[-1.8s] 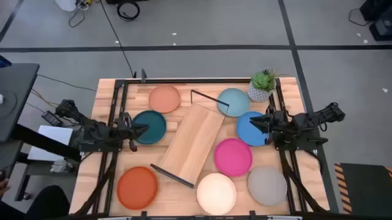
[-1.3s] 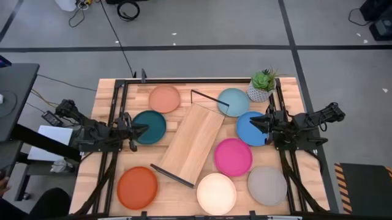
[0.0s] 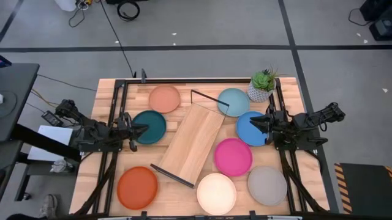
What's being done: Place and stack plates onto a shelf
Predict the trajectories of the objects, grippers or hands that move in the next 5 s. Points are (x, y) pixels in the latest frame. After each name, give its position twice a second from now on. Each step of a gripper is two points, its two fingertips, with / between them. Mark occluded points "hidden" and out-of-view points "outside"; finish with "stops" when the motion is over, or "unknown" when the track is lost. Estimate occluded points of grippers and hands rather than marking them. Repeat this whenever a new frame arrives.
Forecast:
robot's right gripper: (249, 121)/(250, 118) (249, 121)/(250, 118) (249, 121)/(250, 118) (249, 121)/(250, 118) (249, 121)/(250, 118) (250, 120)/(250, 117) (246, 122)/(246, 120) (239, 148)/(239, 146) (240, 173)/(240, 170) (242, 178)/(240, 172) (241, 174)/(241, 173)

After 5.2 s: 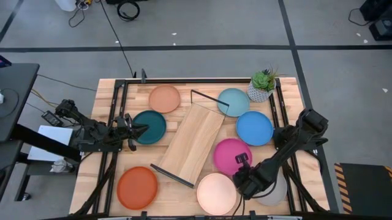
magenta plate: (233, 157) (233, 161) (233, 152) (217, 132) (208, 118) stops
bright blue plate: (254, 128) (254, 128) (254, 128) (254, 128) (254, 128) (254, 128) (254, 128) (254, 127) (254, 126) (255, 126) (230, 134)
robot's right gripper: (242, 175)/(241, 174) (242, 177)/(242, 177) (241, 168)/(241, 167) (219, 148)/(219, 147) (215, 133)/(214, 133) (217, 138)/(216, 135) (238, 143)/(238, 139) (249, 144)/(251, 139) (251, 144)/(252, 141) (253, 144)/(253, 144) (238, 152)/(238, 152)

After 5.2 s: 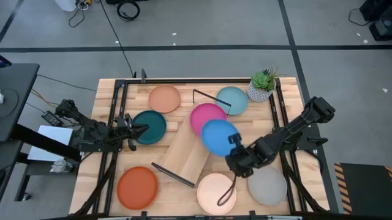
bright blue plate: (221, 137) (213, 125) (208, 119) stops
cream plate: (216, 194) (216, 194) (216, 194) (216, 194) (216, 194) (216, 194) (216, 194) (216, 194) (217, 194) (223, 195) (220, 178)
robot's left gripper: (149, 126)/(149, 127) (149, 126)/(149, 127) (149, 126)/(150, 127) (149, 126)/(150, 127) (149, 126)/(150, 127) (148, 124)/(149, 125) (148, 124)/(148, 125) (148, 129)/(148, 131) (148, 129)/(147, 135) (146, 127)/(146, 133) (151, 126)/(151, 132)
robot's right gripper: (230, 154)/(230, 154) (218, 136)/(218, 135) (218, 137)/(217, 134) (237, 135)/(237, 131) (240, 146)/(240, 142) (233, 165)/(231, 160) (230, 167)/(230, 163) (224, 180)/(225, 175) (226, 179)/(228, 173) (229, 177)/(229, 177) (232, 163)/(232, 163)

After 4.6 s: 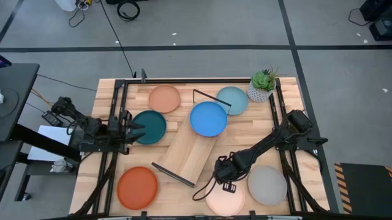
cream plate: (225, 196) (219, 174) (207, 157) (191, 153) (187, 155) (189, 158) stops
salmon plate: (164, 98) (164, 98) (164, 98) (164, 98) (164, 98) (164, 98) (164, 98) (164, 98) (164, 98) (164, 98) (175, 96)
robot's left gripper: (147, 127)/(146, 133) (152, 125)/(153, 131) (153, 124)/(154, 131) (152, 124)/(153, 130) (153, 125)/(154, 131) (153, 126)/(154, 133) (158, 123)/(160, 128) (160, 124)/(162, 128) (165, 128)/(167, 133) (162, 129)/(165, 134) (157, 135)/(158, 135)
robot's right gripper: (230, 176)/(230, 176) (230, 157)/(230, 156) (212, 134)/(212, 134) (190, 135)/(190, 135) (185, 139)/(185, 138) (188, 138)/(188, 136) (200, 143)/(200, 141) (212, 149)/(212, 147) (220, 151)/(220, 148) stops

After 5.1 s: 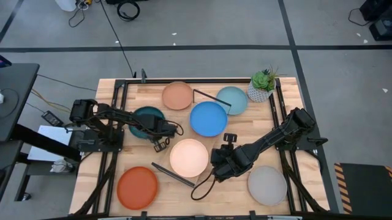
dark teal plate: (147, 123) (175, 120) (200, 125) (204, 121) (208, 118) stops
robot's left gripper: (155, 137)/(155, 137) (168, 139)/(168, 139) (185, 139)/(185, 139) (195, 130)/(195, 130) (195, 128)/(194, 130) (194, 118)/(193, 122) (189, 109)/(188, 112) (179, 107)/(178, 111) (169, 106)/(169, 110) stops
robot's right gripper: (221, 152)/(221, 149) (226, 153)/(227, 150) (231, 150)/(232, 148) (236, 139)/(236, 138) (237, 132)/(237, 130) (231, 139)/(231, 137) (229, 144)/(229, 143) stops

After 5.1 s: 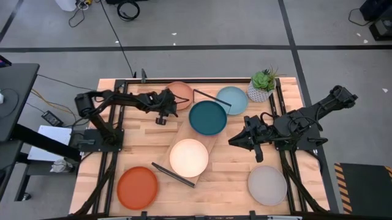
salmon plate: (178, 95) (173, 92) (164, 94) (175, 115) (182, 143) (186, 154) (190, 155) stops
robot's left gripper: (170, 107)/(170, 111) (169, 108)/(169, 108) (164, 110)/(164, 110) (164, 127)/(164, 127) (167, 157)/(167, 157) (169, 160)/(169, 160) (175, 161)/(172, 163) (178, 157)/(174, 161) (180, 147)/(179, 150) (163, 162)/(162, 165) (149, 192)/(148, 195)
robot's right gripper: (229, 143)/(228, 142) (229, 143)/(228, 142) (229, 143)/(228, 142) (229, 143)/(228, 142) (229, 143)/(228, 142) (228, 143)/(228, 141) (228, 143)/(228, 141) (228, 143)/(228, 141) (216, 148)/(216, 146) (214, 162)/(214, 161) (217, 165)/(217, 163)

